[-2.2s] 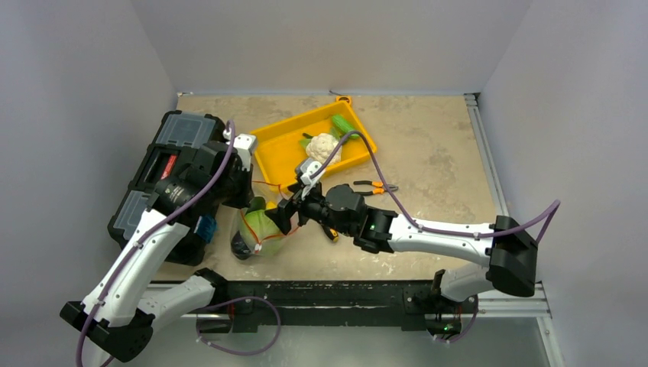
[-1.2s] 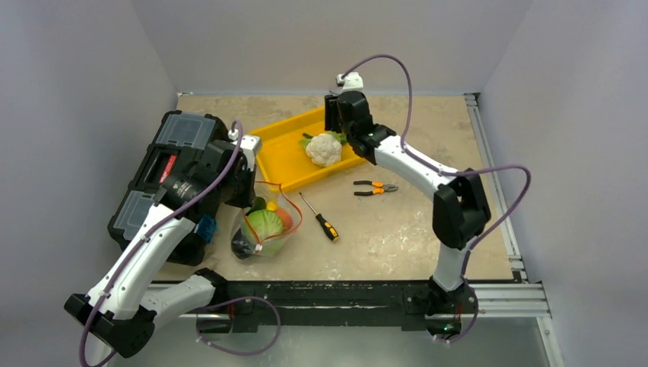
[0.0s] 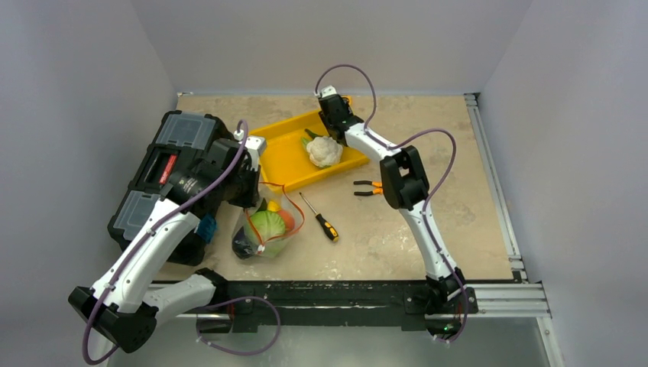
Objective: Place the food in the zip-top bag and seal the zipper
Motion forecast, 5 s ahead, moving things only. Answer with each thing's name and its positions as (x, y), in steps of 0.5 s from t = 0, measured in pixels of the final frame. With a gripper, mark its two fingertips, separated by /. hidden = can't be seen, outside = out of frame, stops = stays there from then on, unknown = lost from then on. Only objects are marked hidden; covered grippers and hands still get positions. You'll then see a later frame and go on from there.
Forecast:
green cucumber: hidden hidden (330, 142) (322, 176) (294, 210) (283, 210) (280, 209) (280, 203) (275, 196) (276, 200) (281, 209)
dark green avocado: (260, 206) (259, 206) (259, 206) (259, 206) (260, 207) (259, 208) (255, 209) (241, 214) stops
robot's right gripper: (338, 129)/(350, 123) (338, 121)/(348, 117) (328, 106)/(339, 103) (318, 181)/(324, 176) (288, 213)/(289, 203) (277, 212)/(278, 203) (276, 213)/(278, 204) (276, 207)/(282, 198) (266, 198)/(274, 193) (263, 200)/(277, 200) (271, 203)/(292, 195)

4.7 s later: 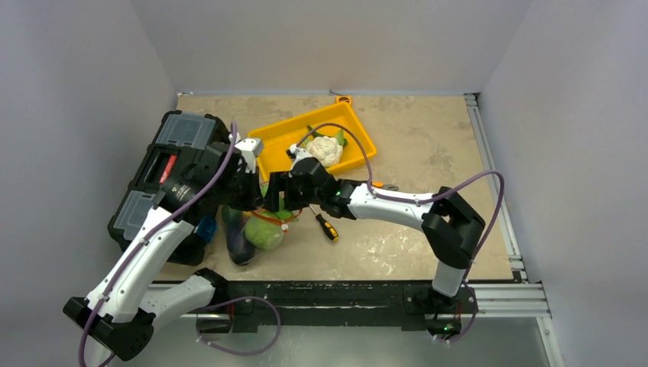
clear zip-top bag with orange zipper: (259, 220) (265, 222) (266, 223) (277, 218) (273, 219) (266, 221) (269, 216) (283, 219) stops
green cucumber: (276, 202) (283, 211) (284, 215) (278, 207) (274, 206) (270, 207) (275, 206) (302, 213) (302, 218) stops
pale green cabbage: (263, 232) (263, 234) (261, 235) (268, 231) (269, 232) (266, 235) (270, 233) (282, 232) stops
dark purple eggplant: (239, 243) (241, 243) (240, 241) hidden hidden (251, 235) (267, 237) (299, 232) (298, 235) hidden hidden
yellow vegetable: hidden (265, 208) (265, 208) hidden hidden hidden hidden hidden hidden (294, 195) (295, 196)
orange-red fruit: hidden (270, 215) (270, 215) hidden hidden hidden (262, 194) hidden hidden (283, 203) (283, 203)
dark green avocado: (232, 215) (240, 214) hidden (297, 235) hidden hidden hidden (259, 203) (259, 203) (262, 205) (265, 205)
robot's left gripper: (264, 201)/(265, 201) (262, 199)/(263, 199) (261, 199)/(262, 199) (269, 198)/(270, 198) (275, 211)/(276, 211) (269, 212)/(270, 212) (257, 204)/(257, 204) (260, 210)/(261, 210) stops
robot's right gripper: (262, 204)/(282, 201) (284, 202)/(304, 195) (301, 220)/(310, 217) (282, 205)/(283, 205) (279, 209)/(280, 208) (274, 204)/(274, 204) (266, 189)/(267, 188) (263, 206)/(264, 205) (260, 230)/(271, 214) (259, 252)/(275, 226) (268, 252)/(279, 238)

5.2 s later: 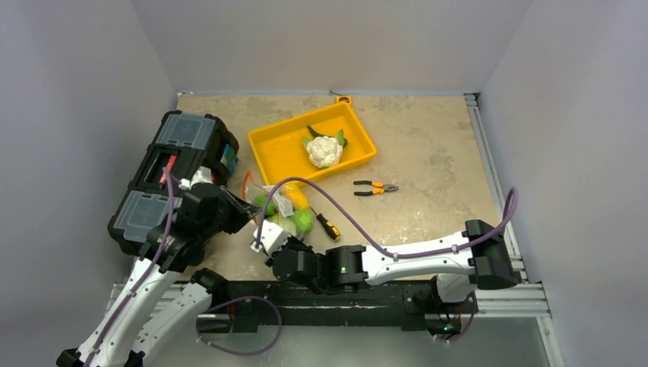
clear zip-top bag with orange zipper: (281, 214) (283, 215) (280, 234) (280, 237) (284, 240) stops
green cucumber: (302, 221) (303, 219) hidden hidden hidden (265, 246) stops
pale green cabbage: (281, 228) (283, 232) (287, 245) stops
yellow vegetable: (296, 197) (301, 203) hidden hidden hidden hidden (295, 228) hidden hidden (297, 223) (297, 223)
orange-red fruit: (283, 204) (282, 202) (274, 218) hidden hidden hidden hidden hidden hidden hidden hidden
dark green avocado: (265, 205) (271, 205) (262, 229) hidden hidden hidden hidden hidden hidden hidden hidden
robot's left gripper: (257, 210)/(259, 208) (233, 208)/(254, 211) (272, 207)/(281, 243) (294, 220)/(290, 254) (294, 222)/(293, 237) (295, 230)/(295, 233) (295, 233)/(295, 234) (294, 232)/(294, 234) (297, 229)/(297, 238) (294, 229)/(294, 231) (294, 230)/(294, 231)
robot's right gripper: (277, 245)/(278, 243) (283, 236)/(283, 235) (286, 235)/(287, 234) (289, 238)/(289, 237) (297, 238)/(297, 236) (297, 237)/(298, 235) (296, 237)/(299, 221) (299, 235)/(300, 233) (297, 236)/(298, 234) (308, 236)/(313, 216) (311, 236)/(312, 225)

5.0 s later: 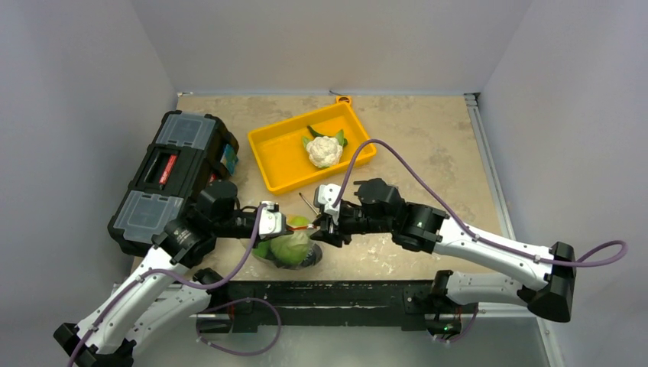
robot's left gripper: (294, 230)/(294, 232) (295, 231)/(295, 233) (294, 233)/(294, 235) (293, 234)/(293, 235) (292, 235)/(292, 236) (294, 234)/(293, 236) (293, 232)/(293, 233) (291, 229)/(291, 230) (293, 229)/(293, 231) (293, 230)/(293, 232) (294, 215)/(294, 248)
robot's right gripper: (311, 236)/(312, 225) (309, 234)/(309, 227) (307, 233)/(307, 230) (304, 231)/(305, 229) (300, 231)/(300, 228) (298, 232)/(299, 228) (297, 235)/(297, 232) (290, 235)/(291, 231) (294, 228)/(297, 215) (299, 240)/(301, 227) (299, 234)/(299, 232)

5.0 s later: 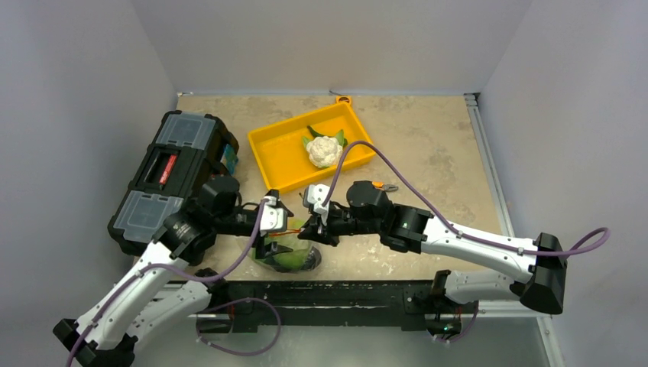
robot's left gripper: (294, 216)/(293, 248) (297, 232)/(296, 237) (290, 232)/(290, 234) (293, 231)/(293, 232) (293, 230)/(293, 232) (291, 232)/(291, 233) (289, 238)/(289, 239) stops
robot's right gripper: (299, 234)/(299, 232) (302, 234)/(302, 232) (302, 237)/(305, 220) (301, 233)/(303, 222) (299, 230)/(300, 224) (296, 227)/(297, 225) (289, 231)/(289, 229) (292, 238)/(292, 235) (288, 235)/(288, 233) (284, 235)/(284, 233) (287, 240)/(287, 238)

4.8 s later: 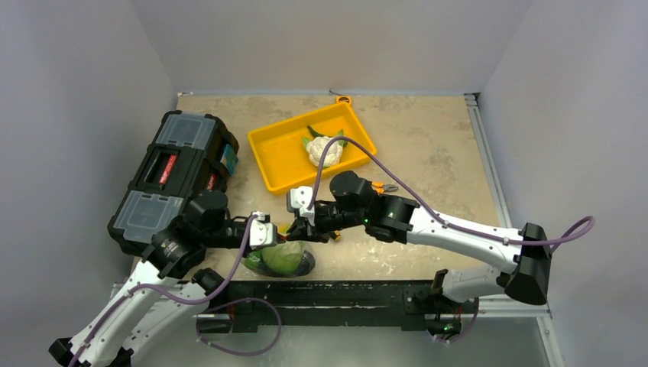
clear zip-top bag with orange zipper: (277, 251) (277, 250) (278, 249) (279, 249) (280, 249) (283, 246) (285, 244) (287, 242) (304, 232) (327, 226) (347, 212)
green cucumber: (255, 262) (255, 260) (255, 260) (257, 261) (259, 260) (262, 256) (265, 253) (269, 250) (292, 247) (317, 239) (336, 226)
pale green cabbage: (282, 256) (281, 255) (281, 254) (286, 254) (286, 253) (291, 249) (293, 245) (296, 241) (319, 230) (342, 224) (364, 207)
dark purple eggplant: (300, 264) (299, 262) (299, 261) (303, 262) (303, 261) (307, 258) (309, 254) (311, 250) (320, 249) (338, 244) hidden
yellow vegetable: (285, 230) (284, 228) (285, 227) (290, 228) (290, 228) hidden hidden hidden (288, 236) (306, 228) hidden
dark green avocado: hidden hidden hidden hidden hidden hidden hidden hidden hidden (331, 206) (356, 189)
robot's left gripper: (286, 239)/(287, 240) (286, 236)/(286, 238) (286, 234)/(286, 235) (289, 234)/(289, 235) (290, 235)/(290, 236) (295, 219)/(295, 243) (300, 222)/(300, 227) (296, 217)/(296, 220) (286, 220)/(287, 222) (275, 228)/(275, 230) (270, 210)/(279, 242)
robot's right gripper: (287, 238)/(286, 236) (282, 238)/(282, 236) (279, 241)/(279, 228) (300, 244)/(301, 227) (295, 233)/(295, 232) (302, 224)/(303, 223) (301, 226)/(302, 224) (303, 216)/(303, 215) (337, 199)/(338, 199) (369, 194)/(370, 194) (377, 186)/(379, 186)

